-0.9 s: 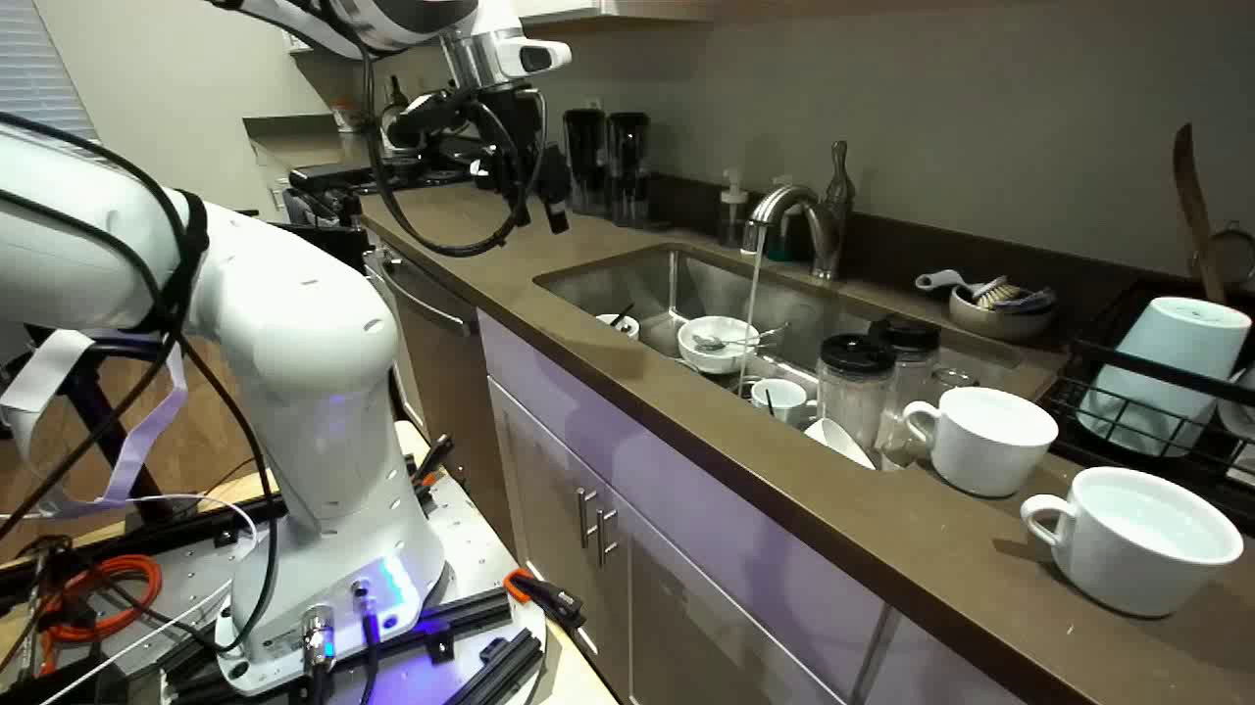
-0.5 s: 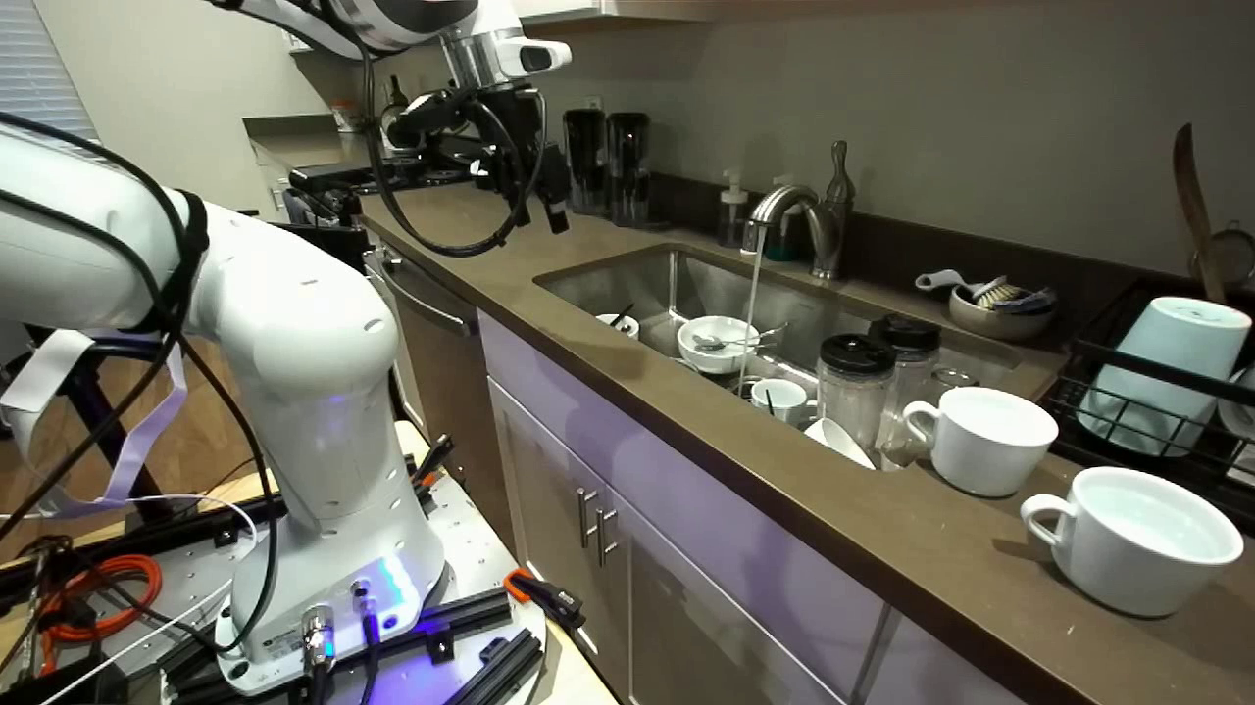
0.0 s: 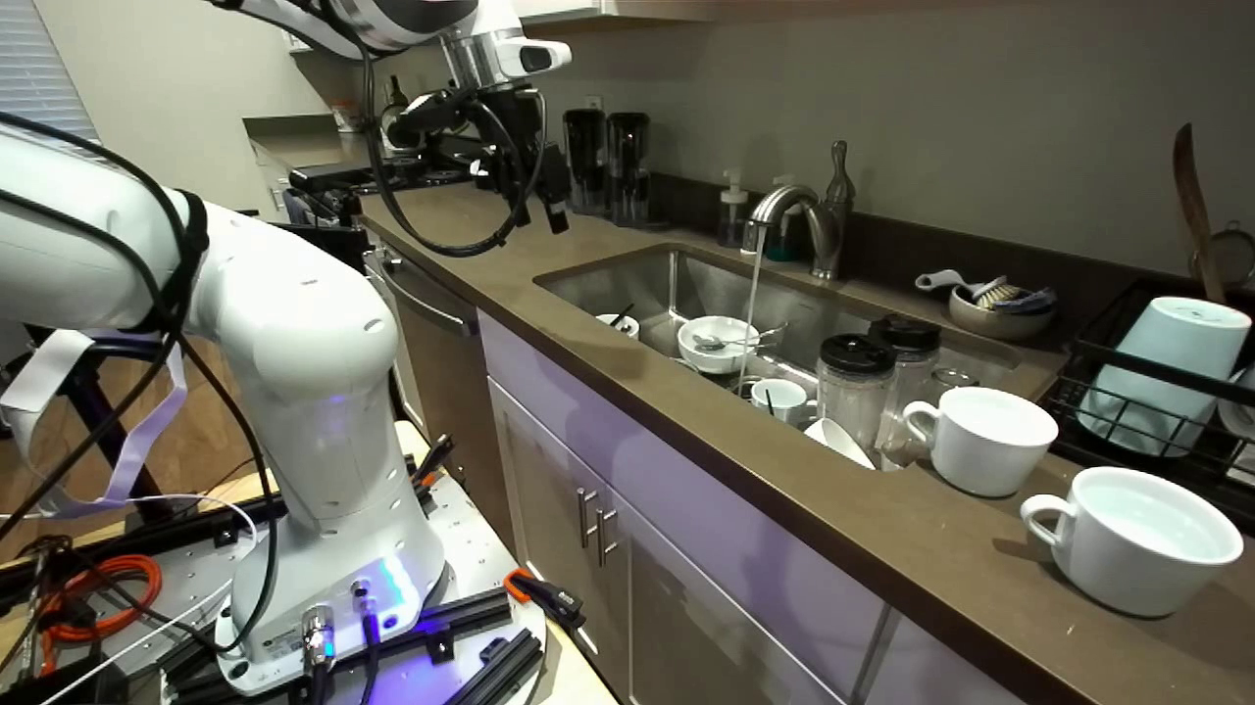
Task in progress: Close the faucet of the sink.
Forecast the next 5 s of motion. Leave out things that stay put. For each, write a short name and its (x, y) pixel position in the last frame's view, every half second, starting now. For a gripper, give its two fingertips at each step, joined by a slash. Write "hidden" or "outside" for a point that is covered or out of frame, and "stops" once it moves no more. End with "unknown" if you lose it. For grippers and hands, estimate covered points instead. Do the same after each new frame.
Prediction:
black two-finger gripper: (561, 229)/(522, 223) (568, 224)/(529, 218) (656, 161)/(612, 164) (750, 95)/(700, 106) (792, 80)/(739, 92) (792, 80)/(737, 92) (811, 68)/(754, 80) (825, 73)/(770, 83) (839, 80)/(786, 87) (851, 88)/(800, 94) (845, 119)/(802, 119)

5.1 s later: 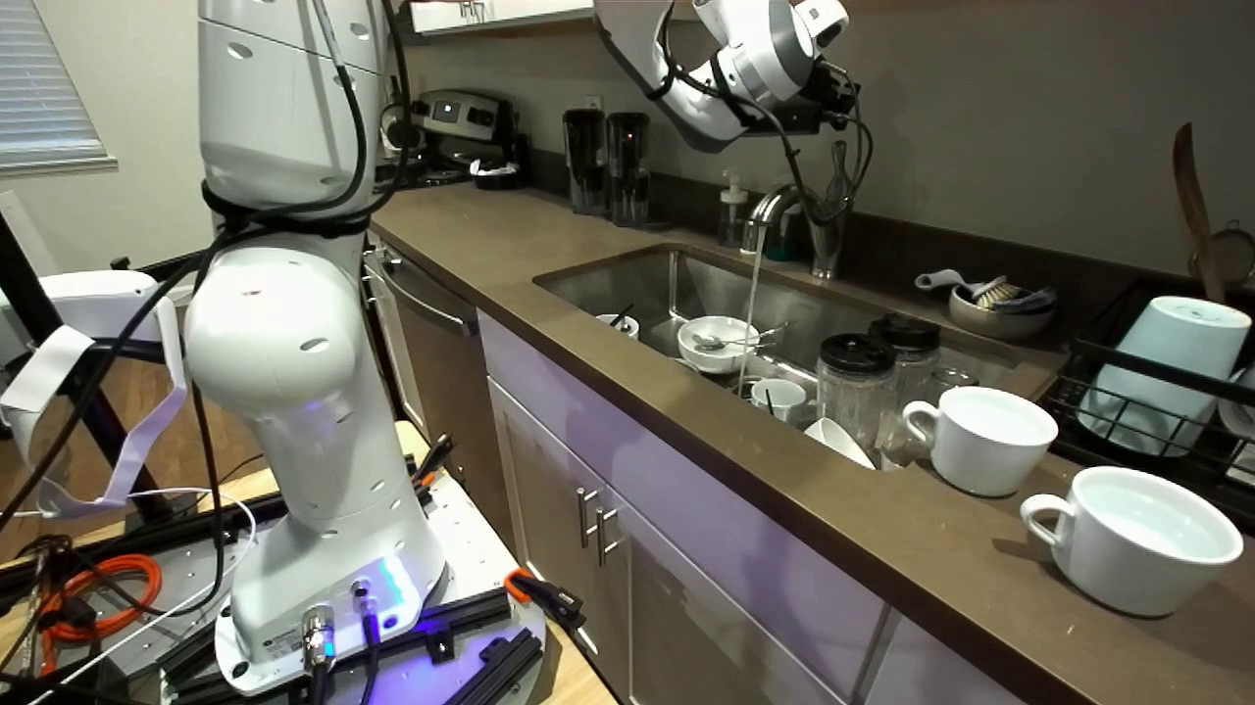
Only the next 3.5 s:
black two-finger gripper: (843, 127)/(802, 125) (841, 138)/(819, 133) (839, 141)/(829, 137) (838, 142)/(829, 138) (834, 147)/(826, 143) (830, 152)/(822, 148) (822, 157)/(814, 153) (807, 166)/(799, 162)

